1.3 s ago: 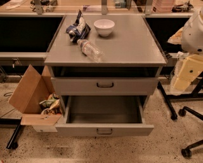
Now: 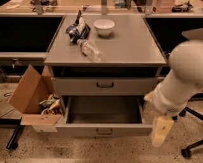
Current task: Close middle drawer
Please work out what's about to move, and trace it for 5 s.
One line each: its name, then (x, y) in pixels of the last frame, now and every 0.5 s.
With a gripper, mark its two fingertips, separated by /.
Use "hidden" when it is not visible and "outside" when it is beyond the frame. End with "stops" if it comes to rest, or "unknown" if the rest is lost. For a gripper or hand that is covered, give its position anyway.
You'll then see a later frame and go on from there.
gray drawer with black handle: (104, 116) (104, 116) (104, 116) (104, 116) (104, 116) (104, 116) (104, 115) (104, 115) (104, 115) (104, 114) (104, 111)
robot gripper: (144, 98)/(156, 145) (139, 110)/(151, 153) (134, 121)/(146, 162) (130, 130)/(137, 153) (128, 139)/(130, 143) (127, 135)/(128, 138) (125, 133)/(126, 135) (125, 133)/(126, 135) (125, 131)/(127, 139) (124, 127)/(127, 142) (124, 123)/(126, 136)

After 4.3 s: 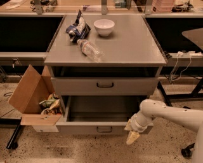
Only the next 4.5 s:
gray drawer with black handle: (104, 115) (104, 112) (104, 109) (104, 107) (104, 106) (104, 105) (104, 104) (104, 104) (104, 103) (104, 102)
robot gripper: (125, 129)/(128, 144) (124, 125)/(127, 138) (123, 120)/(126, 132) (123, 117)/(125, 127) (123, 115)/(124, 122) (123, 114)/(124, 117) (123, 113)/(124, 115) (124, 112)/(124, 116) (124, 109)/(125, 121) (124, 107)/(127, 126)

